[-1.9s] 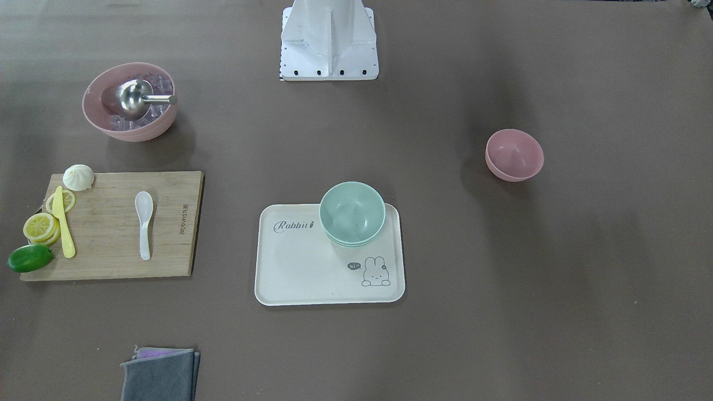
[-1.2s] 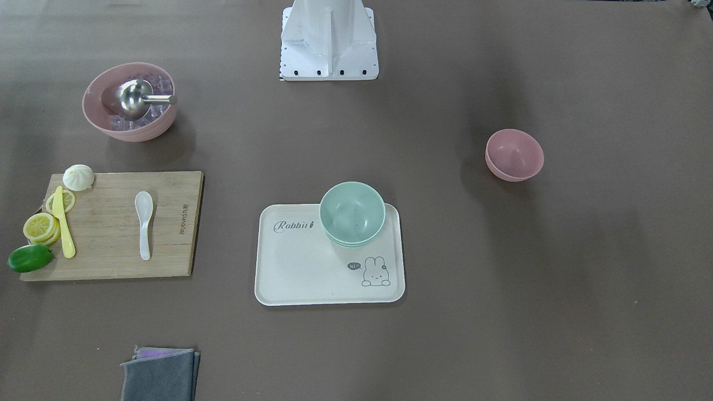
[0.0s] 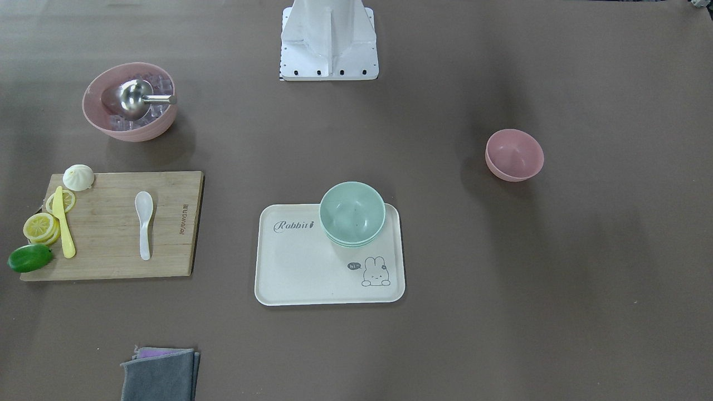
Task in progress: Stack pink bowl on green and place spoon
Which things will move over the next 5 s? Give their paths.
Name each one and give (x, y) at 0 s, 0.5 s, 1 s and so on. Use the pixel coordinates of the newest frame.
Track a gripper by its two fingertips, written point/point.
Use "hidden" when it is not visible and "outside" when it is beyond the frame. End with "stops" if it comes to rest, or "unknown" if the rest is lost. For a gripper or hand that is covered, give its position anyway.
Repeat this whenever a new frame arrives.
robot's left gripper: outside outside outside outside outside (667, 140)/(633, 140) (585, 146)/(552, 147) (561, 146)/(530, 146) (549, 149)/(525, 149) (544, 152)/(529, 152) (537, 152)/(534, 152)

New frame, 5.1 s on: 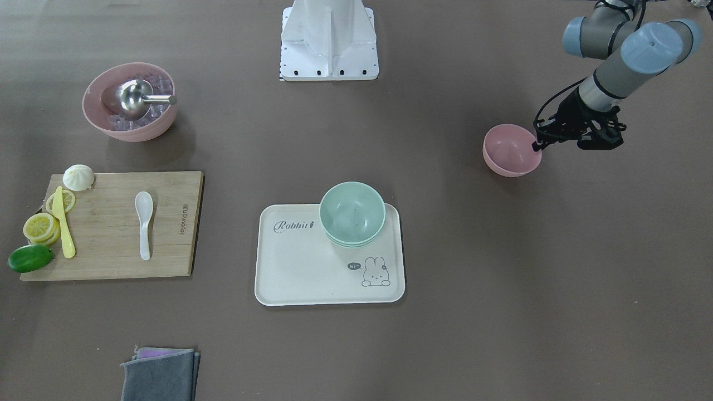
small pink bowl: (511, 150) (517, 158) (522, 166) (526, 172) (525, 174) (524, 176) (524, 176) (524, 176) (473, 180) (412, 184) (385, 187)
white spoon: (144, 222) (144, 222) (144, 222) (144, 222) (144, 222) (144, 222) (143, 222) (143, 223) (130, 231) (115, 242) (118, 244)
robot's left gripper: (536, 150)/(535, 150) (562, 147)/(560, 147) (560, 163)/(559, 163) (552, 168)/(551, 169) (550, 171)/(549, 171) (551, 171)/(549, 172) (551, 172)/(550, 172) (551, 172)/(550, 172) (529, 183)/(528, 183) (439, 182)/(438, 183) (402, 188)/(400, 188)
robot's right gripper: outside outside (61, 213)/(8, 223) (135, 228)/(86, 239) (162, 232)/(120, 242) (162, 234)/(129, 242) (160, 235)/(136, 240) (153, 237)/(146, 239) (139, 247)/(131, 249) (123, 259)/(114, 261) (127, 263)/(118, 264)

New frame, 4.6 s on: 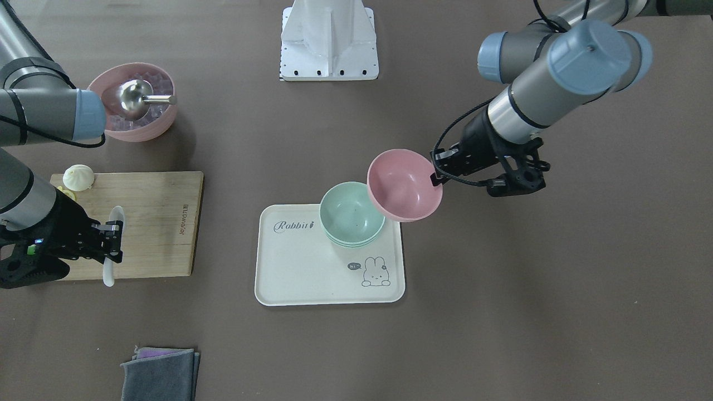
small pink bowl: (404, 185) (382, 187) (360, 190) (355, 194) (354, 199) (353, 204) (353, 207) stops
white spoon: (114, 243) (119, 244) (124, 245) (125, 244) (126, 244) (127, 243) (138, 237) (149, 232) (202, 224) (291, 214) (332, 214)
robot's left gripper: (432, 183)/(431, 183) (398, 188)/(396, 188) (387, 189)/(386, 189) (387, 196)/(385, 196) (386, 202)/(385, 202) (384, 204)/(382, 203) (391, 209)/(380, 208) (411, 210)/(375, 208) (524, 216)/(489, 218) (666, 226)/(629, 226) (698, 225)/(657, 222)
robot's right gripper: (122, 260)/(114, 261) (128, 263)/(119, 264) (133, 262)/(124, 264) (134, 262)/(125, 263) (135, 261)/(126, 262) (136, 261)/(127, 262) (136, 260)/(127, 262) (143, 257)/(134, 259) (225, 224)/(217, 225) (327, 224)/(319, 224) (347, 229)/(339, 230)

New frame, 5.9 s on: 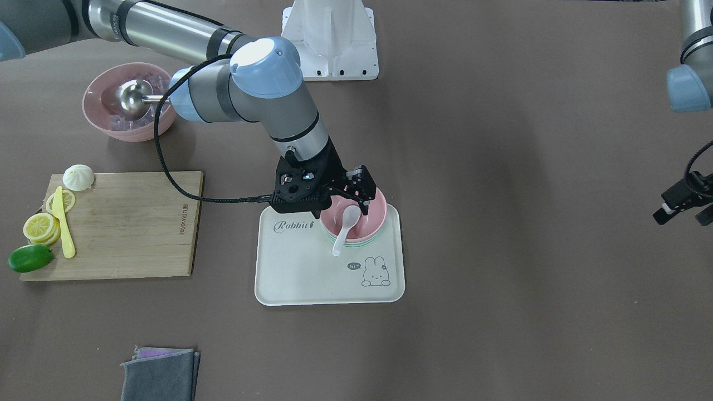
robot's left gripper: (699, 222)/(659, 220) outside/(685, 213) outside/(701, 202) outside outside outside outside outside stops
robot's right gripper: (365, 218)/(323, 220) (267, 228)/(218, 230) (32, 214)/outside outside outside outside outside outside outside stops

